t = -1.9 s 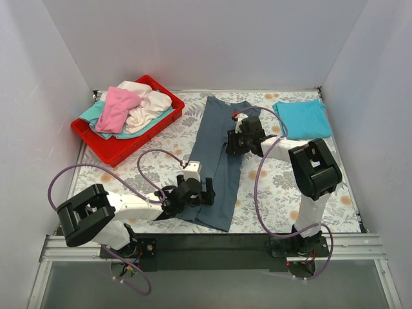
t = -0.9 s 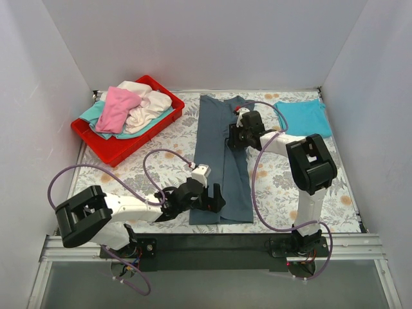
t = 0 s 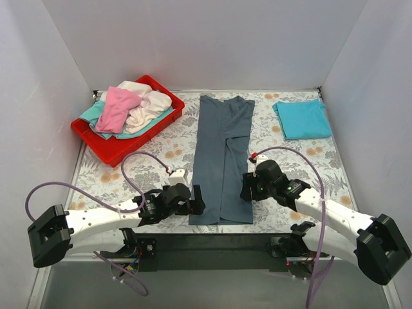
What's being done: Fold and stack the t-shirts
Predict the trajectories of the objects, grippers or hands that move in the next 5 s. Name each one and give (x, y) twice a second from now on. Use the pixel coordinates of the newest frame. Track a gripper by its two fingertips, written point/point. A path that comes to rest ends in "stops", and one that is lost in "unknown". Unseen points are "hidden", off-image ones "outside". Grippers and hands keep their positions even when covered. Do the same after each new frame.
dark blue-grey t-shirt: (222, 160) (222, 160) (222, 160) (222, 161) (222, 162) (223, 163) (222, 162) (222, 153) (223, 146) (223, 142) (223, 142)
robot's left gripper: (184, 205)/(205, 205) (185, 213)/(204, 214) (186, 215)/(203, 215) (187, 220)/(202, 221) (193, 223)/(197, 224) (198, 233)/(201, 234) (198, 220)/(200, 220) (199, 185)/(202, 185) (197, 159)/(199, 159) (199, 145)/(201, 145) (189, 135)/(205, 134)
robot's right gripper: (241, 195)/(252, 192) (240, 213)/(251, 210) (239, 218)/(250, 215) (242, 221)/(253, 217) (247, 220)/(249, 219) (248, 228)/(250, 227) (242, 206)/(244, 205) (243, 187)/(246, 186) (243, 158)/(245, 158) (244, 146)/(246, 145) (238, 140)/(251, 137)

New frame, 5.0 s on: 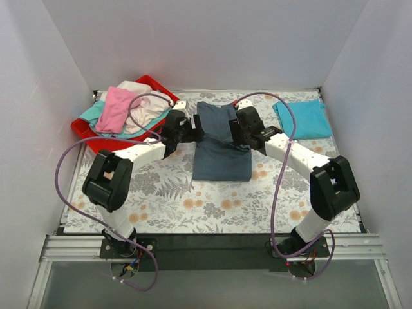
dark blue-grey t-shirt: (223, 142) (223, 142) (223, 142) (223, 142) (223, 142) (223, 142) (223, 143) (223, 144) (223, 157) (223, 181) (222, 193)
robot's left gripper: (188, 134)/(204, 133) (204, 153)/(219, 153) (208, 163)/(222, 163) (210, 168)/(225, 169) (189, 171)/(206, 170) (186, 176)/(204, 175) (188, 174)/(205, 173) (198, 177)/(201, 177) (202, 196)/(204, 196) (202, 223)/(204, 224) (200, 235)/(202, 236)
robot's right gripper: (237, 138)/(249, 135) (224, 149)/(235, 145) (229, 145)/(239, 142) (238, 144)/(249, 141) (241, 161)/(253, 159) (242, 173)/(254, 172) (239, 178)/(250, 176) (243, 177)/(246, 177) (245, 194)/(247, 194) (249, 218)/(251, 217) (248, 234)/(249, 233)

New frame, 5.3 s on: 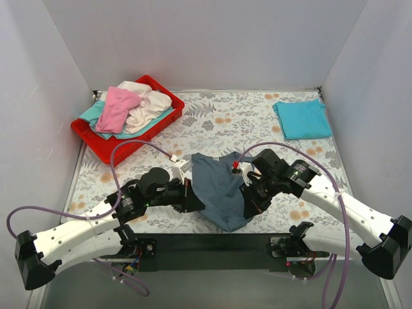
dark blue-grey t-shirt: (222, 190) (222, 181) (223, 177) (224, 174) (225, 171) (225, 170) (225, 170) (226, 169) (226, 169) (223, 169) (235, 147)
robot's left gripper: (204, 206)/(206, 207) (204, 186)/(206, 186) (200, 169)/(202, 169) (198, 161)/(200, 161) (189, 157)/(194, 156) (189, 136)/(206, 133) (209, 154)/(224, 154) (218, 159)/(231, 160) (221, 159)/(234, 161) (220, 158)/(233, 160) (210, 143)/(225, 145)
robot's right gripper: (244, 217)/(245, 216) (246, 188)/(248, 187) (246, 170)/(248, 169) (246, 157)/(248, 156) (238, 146)/(246, 144) (245, 135)/(262, 132) (250, 159)/(263, 160) (246, 163)/(258, 165) (234, 162)/(245, 163) (233, 165)/(235, 165) (243, 147)/(245, 146)

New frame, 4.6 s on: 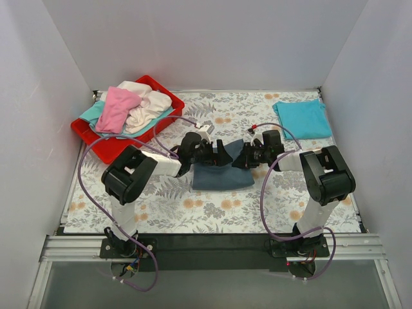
dark blue-grey t-shirt: (223, 169) (238, 142) (260, 127) (280, 118) (287, 114) (286, 110) (289, 106) (296, 107) (302, 115) (305, 118) (305, 118)
robot's left gripper: (220, 158)/(233, 160) (205, 143)/(220, 145) (196, 148)/(212, 148) (196, 154)/(211, 153) (196, 157)/(211, 156) (197, 158)/(211, 157) (197, 159)/(211, 159) (197, 160)/(212, 159) (198, 160)/(212, 159) (197, 159)/(212, 159) (187, 142)/(204, 140)
robot's right gripper: (233, 164)/(235, 164) (247, 137)/(250, 136) (276, 116)/(278, 115) (292, 108)/(295, 107) (299, 101)/(302, 99) (292, 97)/(295, 96) (296, 94)/(298, 93) (305, 94)/(308, 93) (305, 98)/(323, 93) (296, 100)/(320, 94) (267, 128)/(290, 126)

